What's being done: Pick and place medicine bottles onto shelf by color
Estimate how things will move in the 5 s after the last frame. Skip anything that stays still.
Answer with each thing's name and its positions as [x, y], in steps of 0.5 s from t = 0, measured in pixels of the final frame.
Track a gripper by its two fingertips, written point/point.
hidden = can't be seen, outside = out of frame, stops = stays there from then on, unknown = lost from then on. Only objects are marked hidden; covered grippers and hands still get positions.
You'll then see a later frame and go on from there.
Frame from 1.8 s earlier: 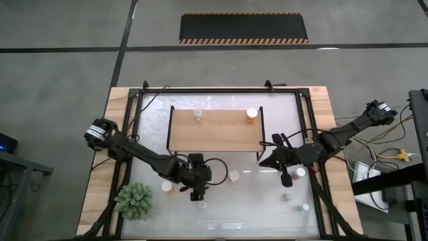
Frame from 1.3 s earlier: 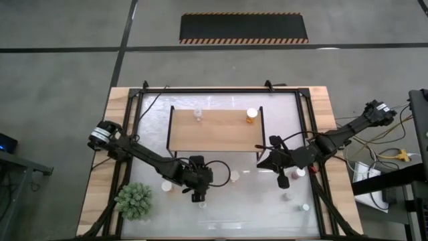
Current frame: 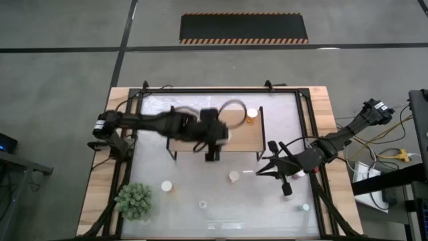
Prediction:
orange pill bottle with white cap: [225, 137] [222, 114] [219, 116] stops
robot's left gripper: [225, 129]/[226, 139] [221, 105]/[223, 114] [218, 109]/[220, 117] [217, 108]/[220, 118] [216, 104]/[220, 117] [213, 145]/[214, 161] [183, 195]/[187, 209] [161, 184]/[173, 191] [162, 184]/[173, 190] [164, 185]/[172, 189] [180, 205]/[185, 211]

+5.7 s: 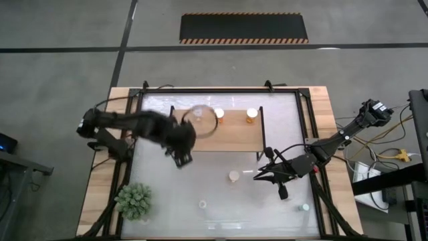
robot's left gripper: [185, 139]/[188, 148] [179, 106]/[183, 114] [177, 108]/[181, 116] [177, 110]/[181, 117] [177, 108]/[182, 116] [175, 106]/[181, 116] [208, 119]/[209, 133] [221, 164]/[216, 180] [218, 180]/[213, 195] [210, 173]/[206, 188] [200, 161]/[198, 177]
robot's right gripper: [253, 179]/[253, 179] [253, 179]/[253, 179] [253, 179]/[253, 179] [253, 179]/[253, 179] [253, 179]/[253, 179] [253, 179]/[253, 179] [254, 178]/[254, 178] [253, 178]/[253, 178] [257, 180]/[257, 175] [279, 167]/[284, 162] [281, 173]/[288, 165]

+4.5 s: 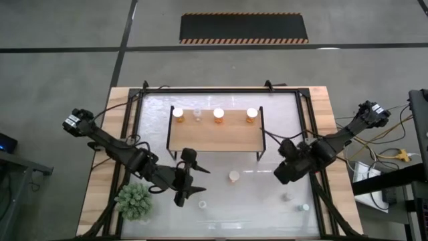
robot's left gripper: [210, 173]/[206, 188] [200, 161]/[198, 177] [191, 154]/[190, 170] stops
robot's right gripper: [279, 167]/[284, 162] [281, 173]/[288, 165] [282, 174]/[287, 164] [284, 173]/[288, 164] [284, 171]/[286, 167] [285, 180]/[288, 175] [268, 183]/[270, 177] [251, 161]/[252, 155] [245, 139]/[246, 133] [250, 141]/[251, 135] [251, 143]/[253, 134]

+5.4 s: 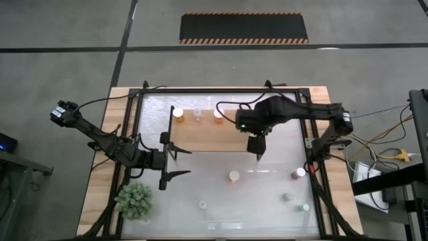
robot's left gripper: [192, 154]/[191, 170] [192, 152]/[191, 169] [203, 159]/[203, 176] [215, 168]/[215, 185] [212, 183]/[213, 197] [203, 197]/[203, 211] [203, 198]/[203, 212] [202, 199]/[203, 212] [203, 202]/[203, 209] [204, 195]/[204, 202] [186, 140]/[189, 145]
robot's right gripper: [252, 140]/[254, 129] [251, 142]/[253, 131] [254, 165]/[254, 153] [257, 178]/[255, 166] [259, 181]/[256, 169] stops

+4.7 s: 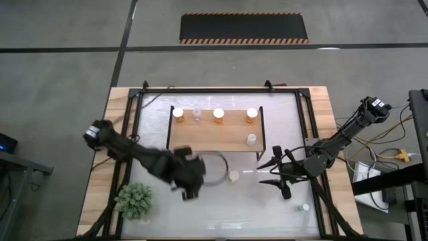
robot's left gripper: [197, 171]/[198, 177] [185, 133]/[188, 138] [180, 130]/[183, 135] [179, 132]/[183, 137] [178, 133]/[183, 137] [176, 132]/[183, 139] [180, 132]/[187, 140] [209, 139]/[211, 150] [220, 160]/[219, 173] [216, 161]/[215, 173] [216, 160]/[215, 172]
robot's right gripper: [259, 181]/[256, 170] [259, 181]/[256, 170] [259, 182]/[256, 170] [259, 182]/[256, 170] [259, 182]/[256, 170] [259, 182]/[256, 170] [259, 183]/[257, 171] [259, 183]/[256, 171] [261, 195]/[256, 184] [265, 196]/[268, 187] [287, 210]/[294, 202]

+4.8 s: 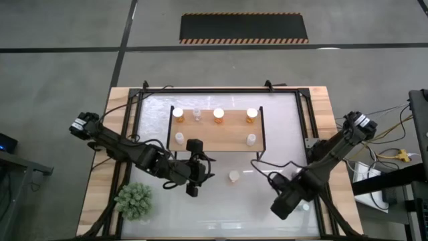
small white medicine bottle: hidden hidden hidden hidden hidden hidden [238, 166] [227, 141] [228, 136] stops
robot's left gripper: [216, 161]/[215, 173] [215, 159]/[214, 171] [211, 160]/[210, 172] [211, 161]/[209, 173] [209, 167]/[208, 180] [203, 163]/[202, 175] [194, 153]/[194, 166] stops
robot's right gripper: [282, 207]/[288, 200] [286, 205]/[295, 196] [288, 203]/[295, 194] [288, 203]/[291, 199] [282, 213]/[285, 208] [261, 199]/[263, 194] [239, 170]/[241, 164] [232, 144]/[233, 138] [235, 136]/[236, 130] [234, 137]/[235, 131] [234, 139]/[236, 129]

